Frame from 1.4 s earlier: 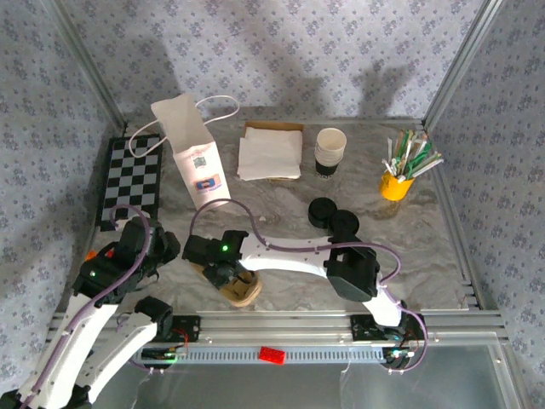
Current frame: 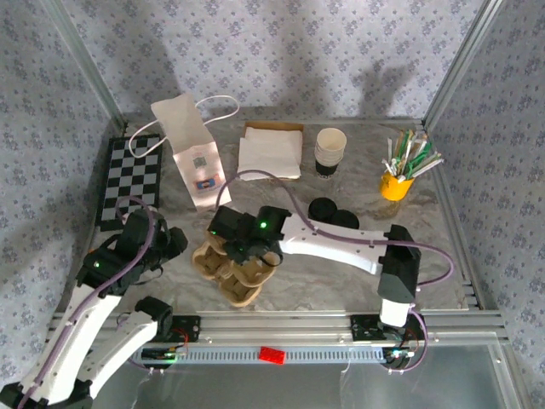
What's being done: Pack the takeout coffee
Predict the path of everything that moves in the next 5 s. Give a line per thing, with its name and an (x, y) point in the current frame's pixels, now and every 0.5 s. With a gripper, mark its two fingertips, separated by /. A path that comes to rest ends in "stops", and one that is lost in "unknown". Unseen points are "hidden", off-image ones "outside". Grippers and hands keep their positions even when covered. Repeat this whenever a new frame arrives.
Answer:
brown pulp cup carrier: (241, 256) (286, 254) (304, 254) (304, 253) (301, 252) (297, 251) (296, 251) (295, 236) (295, 233) (295, 231) (295, 228)
brown pulp cup carrier: (227, 273) (227, 273) (227, 273) (219, 270) (201, 260) (183, 251) stops
robot's left gripper: (166, 245)/(179, 238) (222, 252)/(237, 252) (264, 274)/(276, 278) (263, 283)/(276, 288) (223, 272)/(236, 273) (207, 255)/(220, 253) (193, 237)/(208, 234) (162, 170)/(179, 164) (161, 138)/(177, 131) (158, 132)/(173, 125) (159, 141)/(173, 134)
robot's right gripper: (237, 251)/(244, 246) (286, 255)/(293, 252) (300, 254)/(308, 253) (301, 253)/(309, 252) (296, 251)/(304, 249) (291, 253)/(301, 250) (290, 252)/(298, 249) (289, 234)/(298, 232) (290, 232)/(298, 230) stops

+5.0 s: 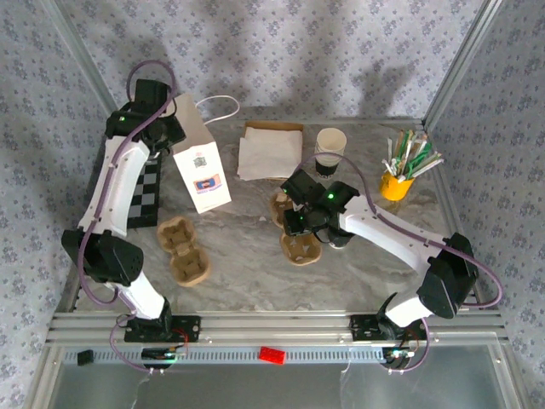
brown pulp cup carrier: (295, 228) (305, 227) (314, 226) (321, 227) (327, 229) (334, 229) (339, 225) (347, 214) (344, 194) (327, 180) (305, 173)
white paper bag: (192, 153) (202, 166) (212, 180) (224, 192) (238, 201) (238, 202) (239, 202) (245, 205) (259, 205) (268, 203) (272, 202)
robot's left gripper: (160, 141)/(173, 134) (172, 141)/(172, 141) (178, 155)/(178, 155) (203, 184)/(203, 183) (209, 193)/(213, 190) (191, 188)/(218, 177) (211, 190)/(219, 189) (221, 190)/(222, 190) (231, 190)/(232, 190) (249, 188)/(250, 188) (241, 189)/(248, 186)
robot's right gripper: (290, 228)/(298, 226) (292, 228)/(300, 226) (304, 224)/(312, 222) (318, 229)/(326, 228) (320, 227)/(329, 227) (324, 226)/(333, 226) (333, 223)/(343, 224) (342, 214)/(352, 215) (341, 187)/(350, 189) (317, 175)/(325, 176) (291, 171)/(299, 173)

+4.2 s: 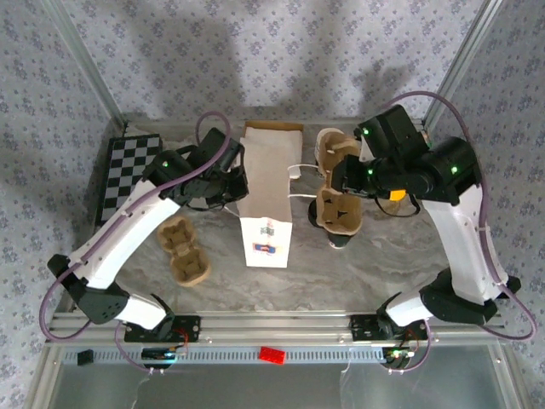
brown pulp cup carrier: (340, 184) (318, 177) (296, 170) (284, 167) (280, 168) (275, 168) (271, 174) (267, 179) (263, 179) (262, 181) (259, 183)
white paper bag: (266, 204) (270, 203) (274, 202) (277, 201) (275, 201) (270, 200) (268, 200) (264, 203) (261, 204) stops
robot's left gripper: (239, 190)/(240, 190) (247, 188)/(253, 186) (248, 188)/(250, 187) (252, 188)/(252, 188) (250, 187)/(250, 187) (250, 188)/(250, 188) (245, 186)/(245, 186) (238, 187)/(238, 187) (237, 186)/(237, 186) (237, 187)/(237, 187) (232, 187)/(232, 187)
robot's right gripper: (336, 182)/(344, 183) (304, 172)/(312, 173) (288, 169)/(295, 170) (282, 163)/(289, 165) (277, 167)/(285, 169) (271, 170)/(278, 171) (268, 168)/(275, 170) (270, 175)/(277, 177) (260, 179)/(276, 179) (255, 181)/(270, 179) (254, 180)/(267, 178)

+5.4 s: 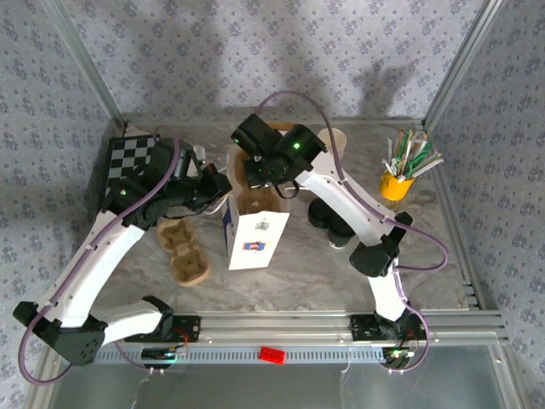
brown pulp cup carrier: (257, 185) (250, 206) (251, 205) (254, 201) stops
white paper bag: (255, 206) (251, 207) (253, 202) (256, 196) (256, 194) (254, 195) (253, 193) (252, 189) stops
robot's left gripper: (229, 187)/(229, 187) (228, 189)/(228, 189) (229, 183)/(229, 183) (237, 173)/(237, 173) (230, 187)/(235, 181) (224, 190)/(234, 184) (230, 188)/(230, 188) (224, 183)/(225, 182) (222, 183)/(227, 180) (219, 178)/(231, 172) (222, 180)/(236, 176)
robot's right gripper: (255, 178)/(269, 175) (249, 181)/(264, 179) (252, 187)/(267, 185) (258, 184)/(274, 182) (256, 188)/(271, 186) (255, 188)/(271, 186) (255, 189)/(270, 186) (252, 189)/(267, 185) (250, 191)/(265, 186) (269, 181)/(287, 177) (342, 213)/(368, 215)

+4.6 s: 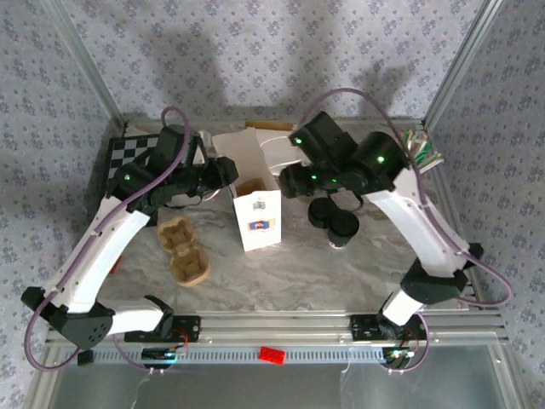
robot's right gripper: (287, 184)/(307, 179) (345, 220)/(371, 225) (337, 214)/(361, 230) (332, 214)/(355, 231) (334, 215)/(353, 230) (335, 216)/(354, 228) (331, 224)/(355, 228) (328, 229)/(355, 230) (326, 223)/(355, 231) (327, 228)/(356, 237) (329, 229)/(357, 236)

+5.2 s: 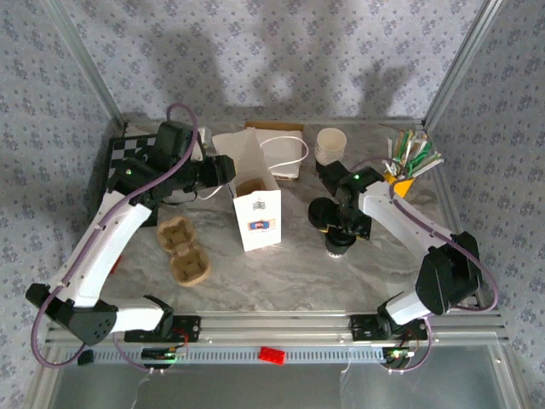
brown pulp cup carrier: (255, 198) (255, 198) (255, 198) (255, 198) (255, 198) (255, 198) (255, 201) (237, 199) stops
white paper bag: (251, 188) (251, 188) (251, 188) (251, 188) (251, 188) (251, 188) (252, 193) (239, 190) (239, 187) (241, 187) (246, 187)
black lidded coffee cup: (340, 238) (340, 238) (340, 238) (341, 236) (339, 230) (334, 222) (301, 206) (293, 201) (280, 192) (271, 185) (270, 181)
robot's left gripper: (212, 173)/(230, 169) (211, 173)/(229, 169) (212, 173)/(230, 169) (211, 177)/(229, 173) (220, 188)/(240, 183) (230, 187)/(234, 186) (227, 190)/(228, 190) (215, 187)/(215, 187) (212, 184)/(213, 184) (219, 185)/(219, 185) (224, 183)/(224, 183)
robot's right gripper: (329, 230)/(356, 236) (329, 230)/(355, 234) (330, 231)/(354, 234) (331, 230)/(354, 231) (332, 228)/(355, 226) (326, 217)/(349, 214) (298, 204)/(321, 199) (293, 200)/(315, 195) (282, 186)/(304, 183) (275, 179)/(296, 179) (275, 176)/(296, 178)

